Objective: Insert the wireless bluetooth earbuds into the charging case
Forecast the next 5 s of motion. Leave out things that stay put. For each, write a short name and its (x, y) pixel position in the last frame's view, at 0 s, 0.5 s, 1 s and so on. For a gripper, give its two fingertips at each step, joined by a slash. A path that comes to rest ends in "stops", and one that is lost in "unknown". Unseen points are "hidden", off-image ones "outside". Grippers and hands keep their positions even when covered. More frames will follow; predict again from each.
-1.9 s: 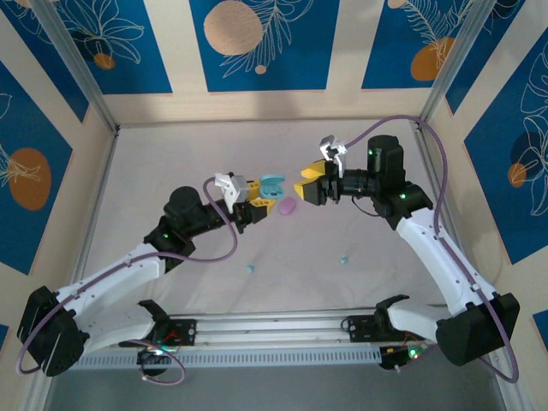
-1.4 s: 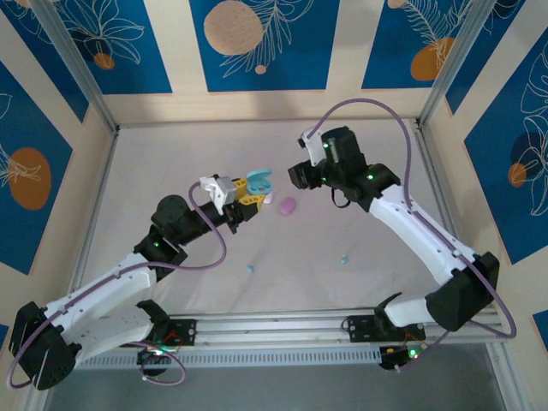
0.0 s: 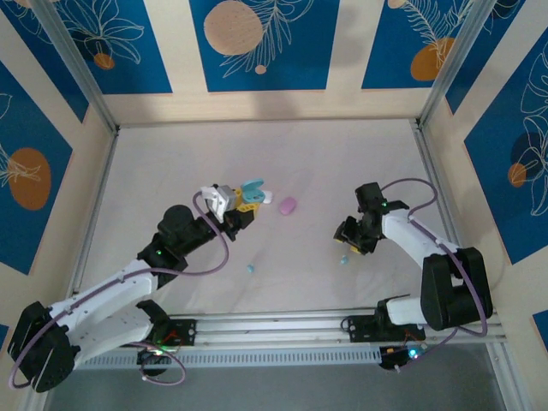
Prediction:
teal earbud: (344, 259) (344, 259) (343, 260) (337, 261) hidden (331, 260) (331, 260) (331, 260) (331, 260) (327, 256) (317, 243)
robot's right gripper: (339, 240)/(351, 247) (338, 247)/(350, 255) (335, 249)/(347, 257) (327, 255)/(340, 262) (315, 252)/(327, 259) (322, 250)/(334, 251) (323, 258)/(334, 257) (325, 258)/(334, 258) (327, 259)/(333, 258) (326, 256)/(330, 255) (300, 217)/(303, 219)

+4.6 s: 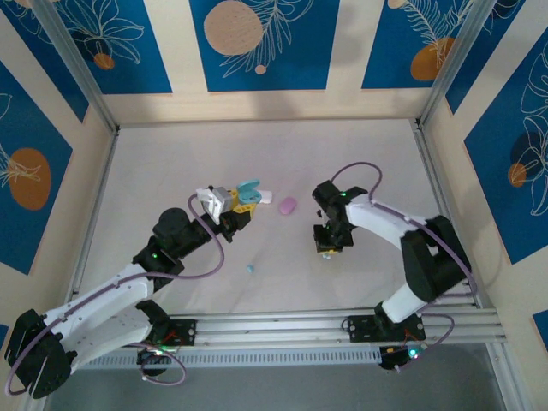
teal earbud: (326, 255) (315, 239) (303, 224) (292, 208) (278, 204) (264, 201) (255, 198) (253, 198) (254, 198) (254, 198) (248, 194)
robot's right gripper: (323, 251)/(327, 251) (297, 214)/(299, 216) (292, 207)/(292, 209) (291, 201)/(291, 204) (273, 194)/(274, 194) (259, 194)/(261, 194) (252, 190)/(254, 191) (250, 192)/(253, 192) (250, 192)/(255, 192) (254, 191)/(261, 190) (287, 189)/(294, 187)

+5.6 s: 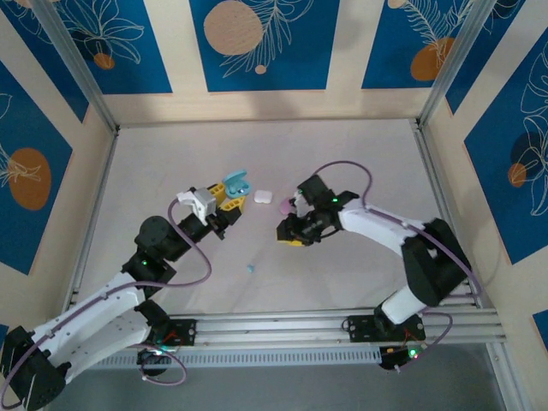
teal earbud: (250, 269) (250, 269) (250, 269) (277, 261) (283, 259) (285, 258) (284, 258) (282, 259) (281, 259) hidden (281, 259)
robot's right gripper: (279, 239)/(288, 242) (250, 260)/(259, 258) (249, 269)/(258, 266) (273, 263)/(279, 260) (282, 257)/(289, 254) (282, 251)/(292, 246) (279, 252)/(289, 250) (276, 258)/(286, 255) (265, 262)/(273, 259) (264, 264)/(273, 262) (278, 259)/(289, 258)

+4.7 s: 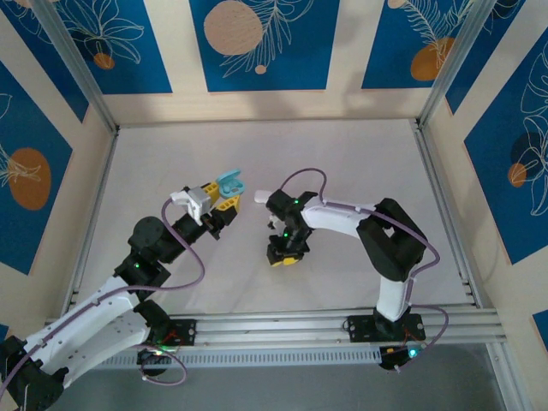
teal earbud: hidden (281, 259) hidden hidden hidden (273, 253) (273, 251) (278, 249) (277, 251) (281, 223) hidden
robot's right gripper: (274, 264)/(285, 263) (277, 259)/(288, 258) (267, 265)/(278, 263) (272, 265)/(283, 264) (272, 258)/(282, 257) (268, 250)/(278, 250) (268, 247)/(273, 247) (274, 248)/(282, 247) (274, 249)/(281, 248) (278, 220)/(284, 220) (285, 209)/(291, 209)

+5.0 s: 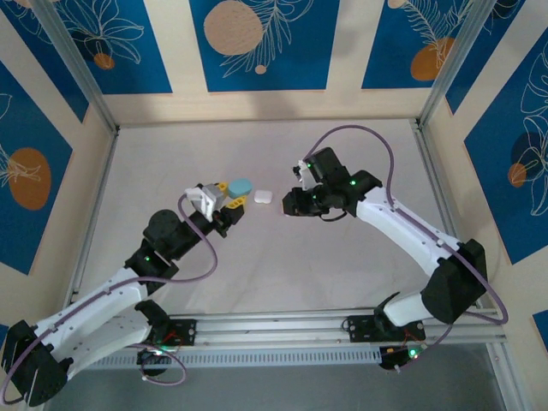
teal charging case: (240, 188) (247, 193) (252, 194) (255, 196) (257, 198) (258, 200) stops
robot's left gripper: (234, 186)/(245, 195) (243, 192)/(253, 201) (248, 192)/(257, 201) (251, 195)/(259, 205) (254, 196)/(262, 207) (255, 196)/(262, 206) (256, 201)/(263, 211) stops
robot's right gripper: (285, 209)/(291, 209) (283, 203)/(289, 203) (275, 204)/(281, 202) (266, 206)/(271, 204) (265, 207)/(271, 205) (267, 206)/(272, 204) (269, 204)/(273, 202) (268, 200)/(272, 198) (267, 200)/(272, 198) stops

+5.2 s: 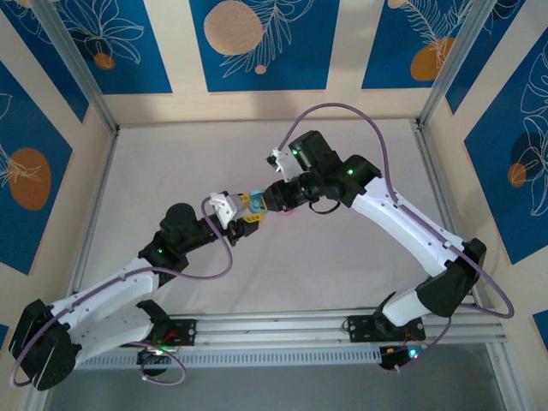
teal charging case: (259, 201) (259, 200) (259, 200) (259, 200) (259, 200) (259, 200) (259, 198) (260, 196) (259, 197) (260, 199) (278, 207)
robot's left gripper: (257, 201)/(264, 212) (257, 200)/(264, 212) (257, 199)/(264, 210) (256, 198)/(263, 209) (256, 198)/(263, 209) (256, 196)/(263, 207) (256, 195)/(263, 206) (256, 192)/(263, 204) (256, 192)/(263, 204) (253, 189)/(264, 208) (231, 181)/(254, 207)
robot's right gripper: (265, 203)/(271, 200) (264, 202)/(271, 199) (264, 201)/(271, 198) (263, 202)/(269, 199) (270, 198)/(277, 195) (269, 192)/(279, 189) (259, 197)/(268, 196) (268, 190)/(274, 196) (258, 194)/(261, 200) (261, 196)/(262, 199) (278, 203)/(281, 207)

